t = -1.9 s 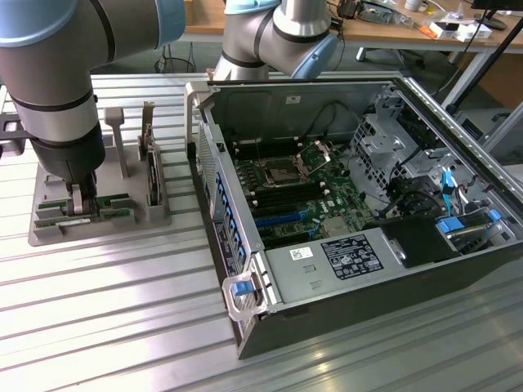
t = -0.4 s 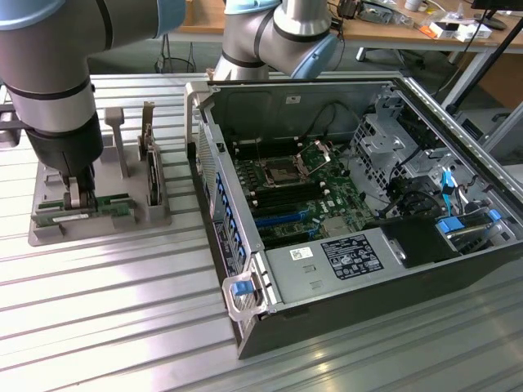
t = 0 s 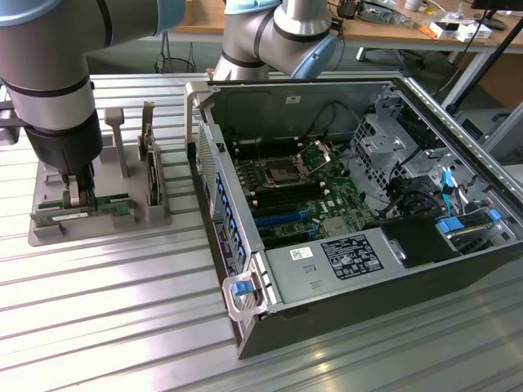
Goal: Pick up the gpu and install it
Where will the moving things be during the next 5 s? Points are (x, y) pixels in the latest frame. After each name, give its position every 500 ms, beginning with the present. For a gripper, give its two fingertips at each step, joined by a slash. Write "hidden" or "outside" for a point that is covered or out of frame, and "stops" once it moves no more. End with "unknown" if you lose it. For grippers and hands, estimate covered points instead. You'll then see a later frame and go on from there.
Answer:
green RAM stick: (80, 212) (79, 210) (78, 208) (78, 207) (77, 205) (76, 203) (75, 201) (73, 198) (72, 195) (70, 192) (69, 189)
gripper: (89, 207)/(89, 208) (88, 205)/(88, 206) (88, 204)/(88, 205) (87, 202)/(87, 203) (86, 199)/(86, 200) (85, 196)/(85, 197) (84, 194)/(84, 195) (83, 191)/(83, 192) (81, 187)/(81, 188) (80, 184)/(80, 185) (79, 181)/(79, 182)

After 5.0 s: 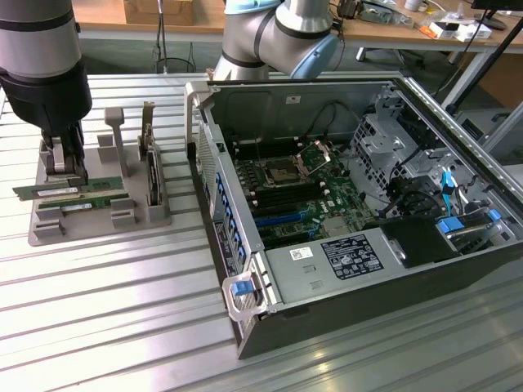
green RAM stick: (69, 189) (67, 186) (66, 184) (65, 181) (63, 178) (62, 175) (61, 172) (59, 169) (57, 166) (55, 161) (54, 157)
gripper: (79, 181)/(79, 182) (78, 178)/(78, 180) (77, 176)/(77, 177) (76, 173)/(76, 174) (74, 170)/(74, 171) (73, 167)/(73, 168) (72, 164)/(72, 165) (71, 161)/(71, 162) (69, 157)/(69, 158) (68, 153)/(68, 154) (66, 149)/(66, 150)

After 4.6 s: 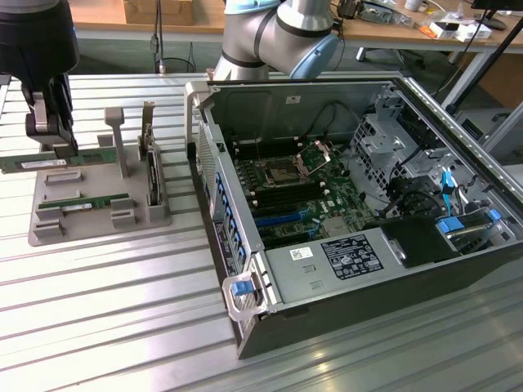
green RAM stick: (55, 160) (53, 157) (52, 153) (50, 150) (48, 146) (46, 143) (44, 140) (42, 136) (39, 131) (36, 124) (33, 118)
gripper: (67, 152)/(67, 153) (66, 148)/(66, 149) (65, 144)/(64, 145) (63, 141)/(63, 142) (62, 138)/(62, 139) (60, 133)/(60, 134) (59, 130)/(59, 131) (57, 125)/(57, 126) (55, 120)/(55, 121) (53, 114)/(53, 115) (50, 106)/(50, 107)

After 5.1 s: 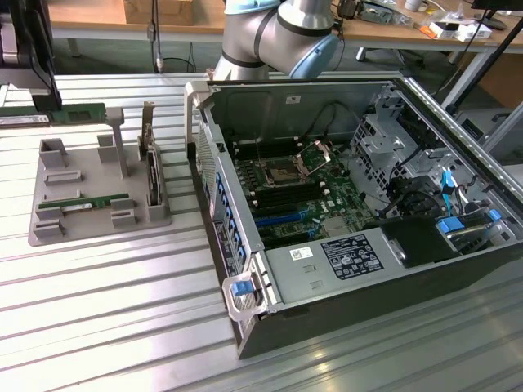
green RAM stick: (33, 117) (30, 110) (28, 103) (26, 97) (24, 91) (22, 86) (20, 82) (19, 79) (24, 77) (38, 78) (53, 78)
gripper: (49, 105)/(49, 106) (47, 98)/(46, 99) (44, 92)/(44, 93) (42, 87)/(42, 88) (40, 80)/(40, 81) (37, 74)/(37, 75) (34, 66)/(34, 67) (34, 65)/(34, 66) (38, 65)/(38, 66) (53, 65)/(53, 66) (64, 66)/(64, 67)

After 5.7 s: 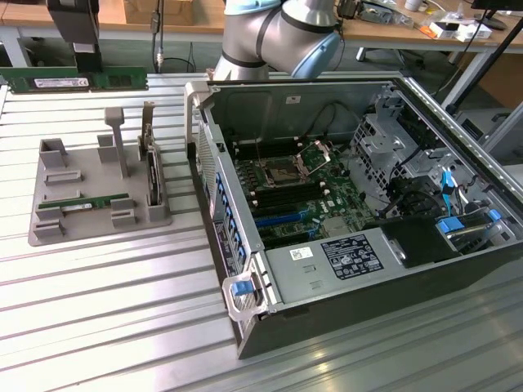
green RAM stick: (73, 79) (83, 79) (94, 80) (104, 80) (115, 80) (125, 80) (135, 80) (142, 80) (148, 80) (153, 80) (161, 80)
gripper: (90, 68)/(90, 69) (99, 69)/(99, 70) (109, 69)/(109, 70) (122, 69)/(122, 70) (132, 69)/(132, 70) (144, 69)/(144, 70) (151, 69)/(151, 70) (158, 69)/(158, 70) (163, 69)/(163, 70) (169, 69)/(169, 70) (178, 69)/(178, 70)

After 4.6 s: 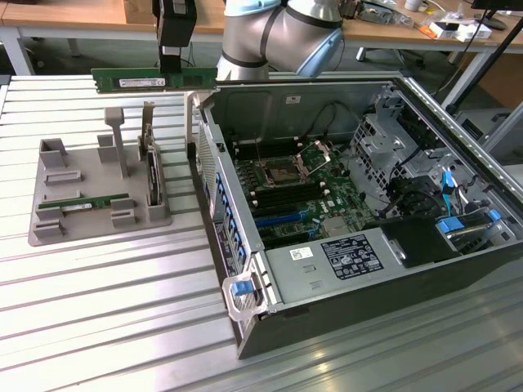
green RAM stick: (154, 80) (163, 80) (171, 80) (179, 80) (187, 80) (195, 80) (204, 80) (214, 80) (222, 80) (229, 80) (235, 80)
gripper: (170, 69)/(170, 70) (179, 69)/(179, 70) (186, 69)/(186, 70) (193, 69)/(194, 70) (199, 69)/(199, 70) (209, 70)/(209, 70) (220, 70)/(220, 71) (228, 70)/(228, 71) (235, 70)/(235, 71) (241, 70)/(242, 71) (249, 70)/(250, 71)

